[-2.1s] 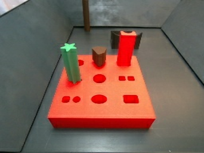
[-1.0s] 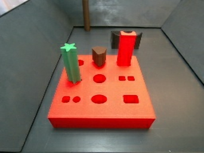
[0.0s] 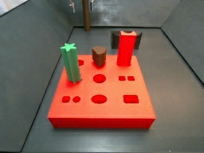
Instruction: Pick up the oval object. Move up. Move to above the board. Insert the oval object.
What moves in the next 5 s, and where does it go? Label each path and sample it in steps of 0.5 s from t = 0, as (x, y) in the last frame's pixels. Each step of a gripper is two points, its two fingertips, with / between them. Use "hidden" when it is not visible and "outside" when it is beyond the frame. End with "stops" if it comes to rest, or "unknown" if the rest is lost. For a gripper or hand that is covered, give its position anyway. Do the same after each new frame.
brown oval peg: (86, 15) (83, 16) (82, 16) (82, 13) (82, 7) (82, 2) (81, 0) hidden hidden hidden (91, 1)
gripper: (91, 11)/(76, 12) (86, 12)/(79, 12) (86, 12)/(79, 12) (86, 7)/(78, 8) outside outside outside outside outside outside outside

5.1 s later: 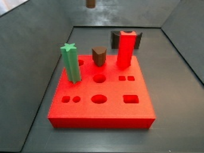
brown oval peg: (91, 1) (98, 2) (96, 4) (95, 10) (100, 24) (104, 38) (102, 49) (100, 60) (101, 67) (100, 72) (99, 74)
gripper: outside outside outside outside (116, 5)/(96, 1) (122, 32)/(106, 25) (114, 53)/(106, 43) (108, 63)/(107, 52) (109, 71)/(113, 59) (103, 74)/(109, 62) (103, 76)/(109, 64)

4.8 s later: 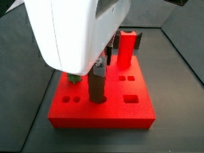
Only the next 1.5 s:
brown oval peg: (97, 73) (103, 76) (107, 79) hidden
gripper: (101, 75)/(107, 64) (110, 79)/(115, 67) (117, 82)/(121, 71) (103, 90)/(106, 78)

